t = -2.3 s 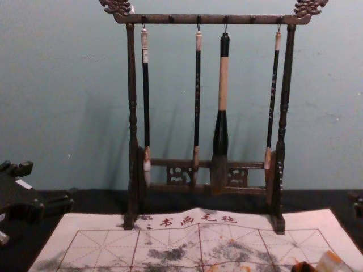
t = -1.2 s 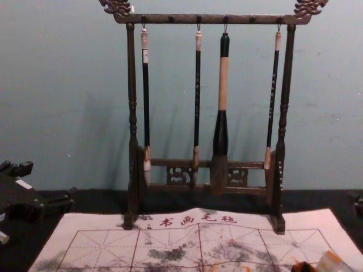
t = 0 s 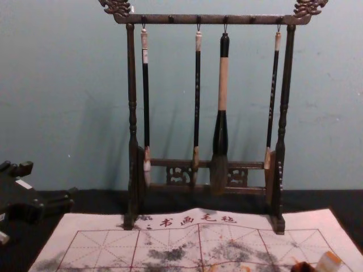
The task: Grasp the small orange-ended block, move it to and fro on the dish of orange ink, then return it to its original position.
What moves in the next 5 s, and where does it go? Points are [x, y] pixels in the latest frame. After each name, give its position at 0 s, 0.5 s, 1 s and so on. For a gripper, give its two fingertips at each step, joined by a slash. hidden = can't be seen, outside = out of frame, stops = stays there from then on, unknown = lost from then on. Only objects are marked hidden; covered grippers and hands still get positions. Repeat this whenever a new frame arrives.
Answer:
right gripper: outside outside [347, 245]/[348, 253] [337, 258]/[338, 266] [329, 264]/[331, 271] [343, 256]/[341, 271] [353, 250]/[346, 271] [353, 250]/[341, 271] [349, 251]/[328, 271] [344, 254]/[327, 267] [342, 256]/[332, 265]

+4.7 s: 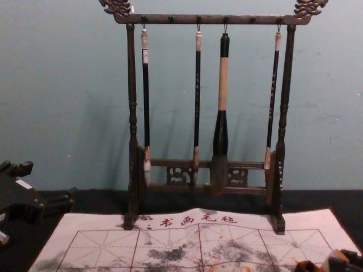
small orange-ended block: [330, 265] [331, 265] [331, 263] [331, 252] [328, 228] [308, 215] [284, 233] [259, 252] [241, 264] [232, 267] [223, 269]
right gripper: [342, 255]/[331, 265] [343, 256]/[332, 265] [343, 252]/[333, 262] [346, 236]/[337, 245] [346, 211]/[336, 221] [325, 197]/[316, 208] [297, 217]/[289, 229] [269, 238]/[262, 251] [248, 253]/[242, 265] [238, 258]/[232, 268] [228, 263]/[223, 271]

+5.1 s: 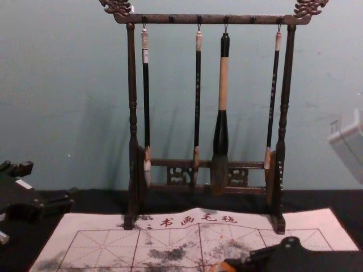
small orange-ended block: [221, 269] [224, 265] [227, 262] [227, 265] [226, 268] [223, 266] [231, 265] [238, 267] [229, 267] [227, 267] [238, 267]
right gripper: [226, 264]/[221, 271] [232, 256]/[226, 267] [237, 248]/[230, 262] [234, 255]/[228, 266] [231, 262]/[226, 271] [227, 255]/[221, 268] [237, 252]/[231, 266] [243, 257]/[236, 271] [232, 258]/[226, 271] [231, 258]/[224, 271] [241, 259]/[236, 271]

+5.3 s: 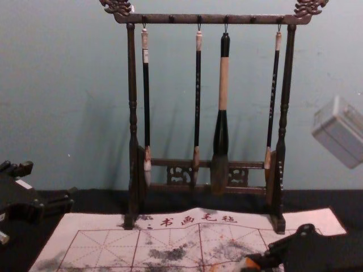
small orange-ended block: [244, 267] [240, 270] [228, 268] [233, 263] [265, 228] [315, 210] [322, 226] [329, 242] [334, 255] [333, 260] [331, 265]
right gripper: [248, 259]/[242, 271] [242, 265]/[236, 271] [231, 260]/[225, 271] [242, 248]/[237, 262] [281, 213]/[272, 226] [333, 196]/[324, 207] [340, 211]/[331, 223] [346, 226]/[337, 238] [351, 240]/[342, 251] [345, 247]/[337, 259] [339, 254]/[331, 266]

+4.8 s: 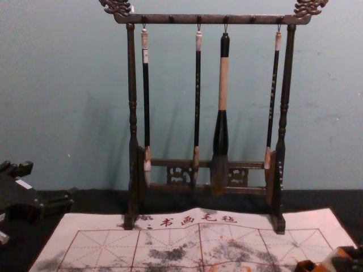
right gripper: [342, 252]/[333, 264] [337, 257]/[328, 269] [335, 260]/[326, 271] [334, 257]/[329, 271] [333, 254]/[335, 271] [337, 249]/[348, 271] outside outside outside outside outside

